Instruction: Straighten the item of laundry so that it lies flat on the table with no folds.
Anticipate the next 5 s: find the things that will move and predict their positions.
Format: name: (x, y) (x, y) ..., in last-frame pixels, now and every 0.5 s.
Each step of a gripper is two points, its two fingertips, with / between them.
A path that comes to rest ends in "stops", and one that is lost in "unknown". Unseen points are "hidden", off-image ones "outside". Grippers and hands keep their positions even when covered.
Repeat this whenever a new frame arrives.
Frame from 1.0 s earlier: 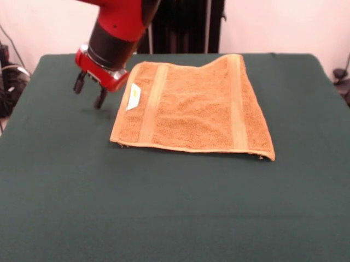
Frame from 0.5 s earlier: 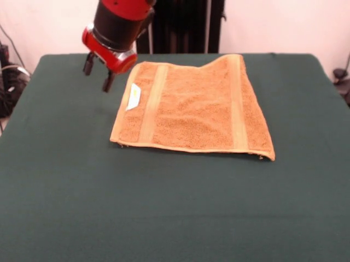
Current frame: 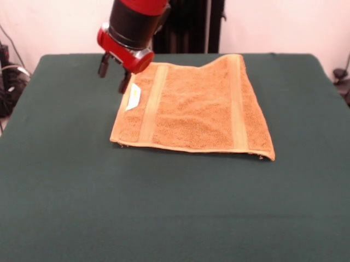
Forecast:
orange towel: (191, 105) (191, 105) (191, 105) (191, 105) (191, 105) (190, 105) (188, 106) (181, 109) (160, 119) (147, 125) (136, 128)
gripper: (117, 91)/(104, 79) (125, 93)/(111, 82) (137, 101)/(123, 90) (152, 115)/(138, 106) (158, 120)/(144, 111) (157, 121)/(142, 111) (154, 122)/(139, 112) (149, 124)/(133, 115) (119, 136)/(102, 126) (103, 142)/(85, 133) (90, 145)/(72, 136)

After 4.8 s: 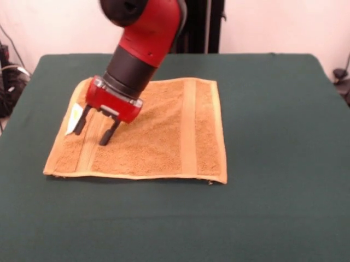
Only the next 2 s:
orange towel: (139, 128) (130, 129) stops
gripper: (100, 143)/(82, 134) (83, 140)/(65, 131) (90, 112)/(78, 104) (113, 99)/(101, 91) (124, 97)/(110, 91)

